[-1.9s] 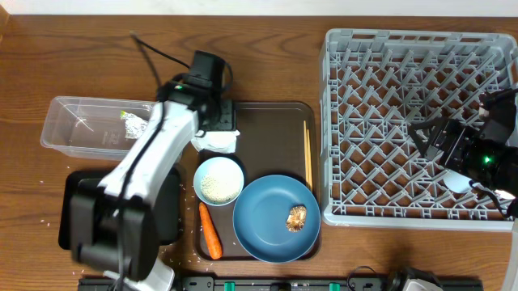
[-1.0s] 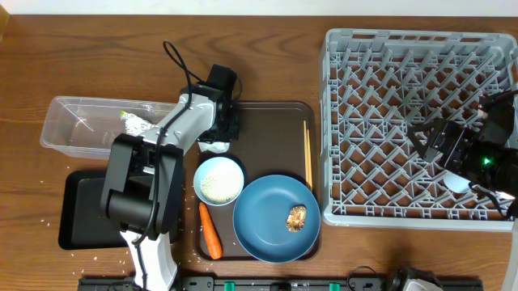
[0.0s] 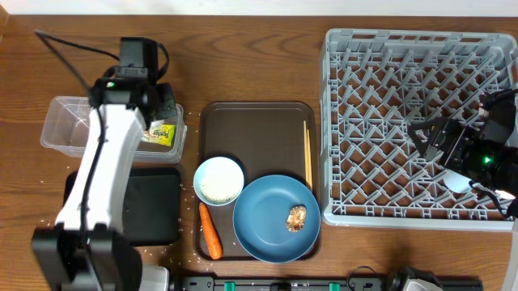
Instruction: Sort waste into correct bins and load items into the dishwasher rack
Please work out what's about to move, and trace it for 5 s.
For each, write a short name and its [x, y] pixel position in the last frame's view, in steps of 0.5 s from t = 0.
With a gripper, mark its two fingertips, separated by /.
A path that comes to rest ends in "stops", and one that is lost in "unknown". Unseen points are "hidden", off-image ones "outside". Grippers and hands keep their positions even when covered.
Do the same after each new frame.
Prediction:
crumpled white napkin: [157, 117] [160, 134] stops
orange carrot: [210, 231] [210, 231] [210, 231] [210, 231] [210, 231] [210, 231] [209, 231] [197, 220] [158, 202] [148, 200] [150, 198]
white rice: [219, 186] [219, 186] [219, 186] [219, 186] [219, 186] [222, 184] [222, 182] [225, 175] stops
robot's left gripper: [150, 108]/[160, 107] [141, 107]/[172, 101] [158, 150]/[184, 145] [187, 222]/[210, 215] [201, 240]/[222, 231] [210, 243]/[223, 237] [213, 238]/[221, 235] [200, 229]/[207, 224] [159, 202]/[163, 194] [151, 204]/[158, 191] [140, 192]/[154, 170]

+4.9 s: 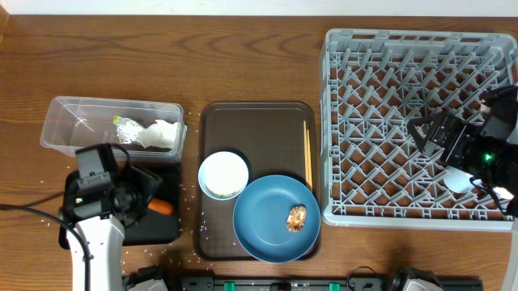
large blue plate: [276, 218] [276, 218] [276, 218] [276, 218] [276, 224] [265, 221] [228, 207] [137, 181] [98, 192] [81, 192] [64, 191]
brown food scrap: [296, 218] [296, 218] [296, 218] [296, 218] [298, 228] [289, 227] [252, 212] [158, 180] [121, 191] [124, 199] [127, 206]
robot's left gripper: [143, 199]/[156, 177] [170, 171]/[193, 160] [216, 222]/[242, 224] [226, 229]/[243, 230] [240, 226]/[240, 226] [236, 225]/[237, 225] [187, 204]/[188, 204] [93, 204]/[94, 203] [48, 210]/[50, 209] [36, 203]/[37, 203] [34, 193]/[36, 193]

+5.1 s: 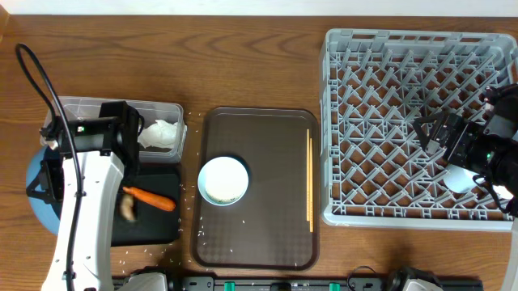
large blue plate: [61, 191] [108, 153] [158, 122] [219, 120] [251, 124] [261, 120] [299, 116] [395, 91] [452, 72] [455, 71] [442, 74]
brown food scrap: [127, 208] [134, 210] [139, 212] stops
robot's left gripper: [34, 192]/[35, 192] [51, 198]/[53, 198] [116, 138]/[117, 137] [172, 122]/[173, 122] [197, 119]/[198, 120] [194, 116]/[208, 117] [181, 110]/[222, 113] [179, 110]/[225, 113] [178, 111]/[225, 115] [177, 112]/[226, 116] [177, 117]/[225, 120]
robot's right gripper: [416, 121]/[458, 137] [413, 121]/[453, 136] [379, 116]/[408, 118] [302, 133]/[330, 113] [283, 112]/[296, 107] [294, 104]/[294, 103] [338, 107]/[338, 107] [452, 96]/[452, 96] [489, 87]/[489, 87] [473, 71]/[473, 71] [457, 69]/[457, 69]

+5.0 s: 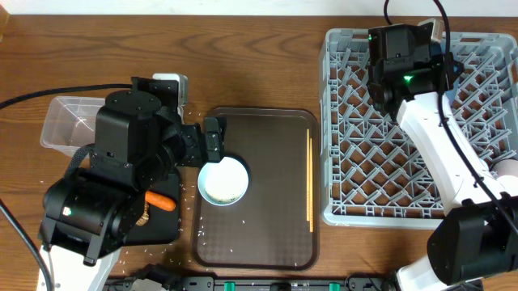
large blue plate: [442, 74] [440, 76] [438, 78] [426, 80] [416, 80] [411, 81] stops
robot's left gripper: [177, 117]/[225, 120] [177, 117]/[225, 121] [176, 119]/[225, 123] [176, 123]/[225, 126] [176, 123]/[225, 127] [176, 123]/[225, 127] [175, 123]/[224, 130] [147, 136]/[200, 144] [154, 166]/[202, 173] [197, 176]/[235, 187] [229, 190]/[255, 201]
robot's right gripper: [457, 69]/[457, 69] [454, 68]/[454, 68] [453, 67]/[453, 67] [436, 69]/[436, 69] [413, 73]/[425, 67] [390, 76]/[407, 64] [337, 84]/[364, 68] [289, 127]/[313, 116] [285, 124]/[308, 120] [330, 111]/[364, 105] [333, 107]/[370, 105]

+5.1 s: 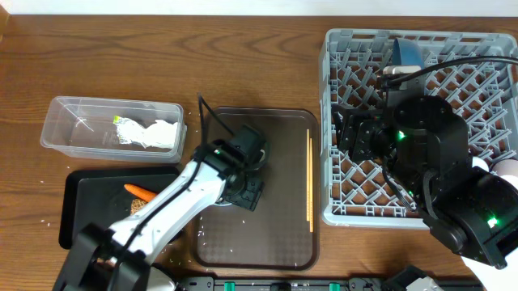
small light blue bowl: [223, 181] [223, 181] [223, 182] [224, 183] [224, 183] [224, 183] [225, 183] [223, 185] hidden [152, 186] [133, 188]
white rice: hidden [225, 182] [224, 184] [225, 185] [225, 185] hidden hidden hidden hidden [151, 191] [133, 197]
robot's left gripper: [233, 190]/[256, 200] [243, 192]/[252, 196] [246, 192]/[252, 194] [243, 192]/[244, 193] [238, 170]/[239, 171] [240, 190]/[259, 197] [247, 196]/[251, 198] [243, 198]/[244, 198] [225, 169]/[226, 169] [168, 170]/[169, 170] [143, 174]/[143, 173]

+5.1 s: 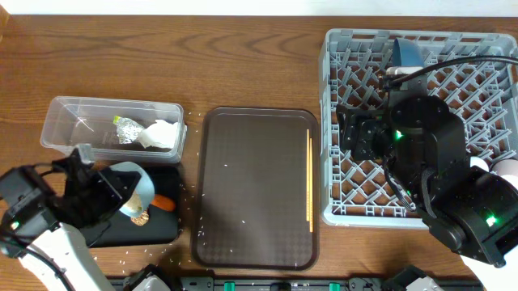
small light blue bowl: [129, 188] [125, 189] [124, 184] [124, 187] [124, 190] [122, 192] [127, 193] [141, 193] [151, 194] stops
white rice: [129, 199] [127, 213] [124, 225] [124, 228] [124, 229] [124, 229] [126, 227] [129, 223] stops
robot's left gripper: [137, 174]/[137, 174] [124, 181]/[124, 181] [122, 178]/[122, 177] [120, 178]/[120, 178] [117, 183]/[118, 183] [115, 185]/[116, 185] [116, 188]/[116, 187] [116, 189]/[117, 188] [120, 189]/[125, 183] [152, 184]/[166, 178] [162, 183]/[176, 180]
robot's right gripper: [338, 108]/[377, 106] [339, 109]/[378, 108] [339, 107]/[378, 106] [342, 107]/[382, 106] [342, 108]/[382, 107] [342, 108]/[382, 106] [342, 108]/[382, 106] [342, 108]/[382, 106] [342, 108]/[383, 106] [342, 109]/[383, 108] [343, 115]/[385, 113]

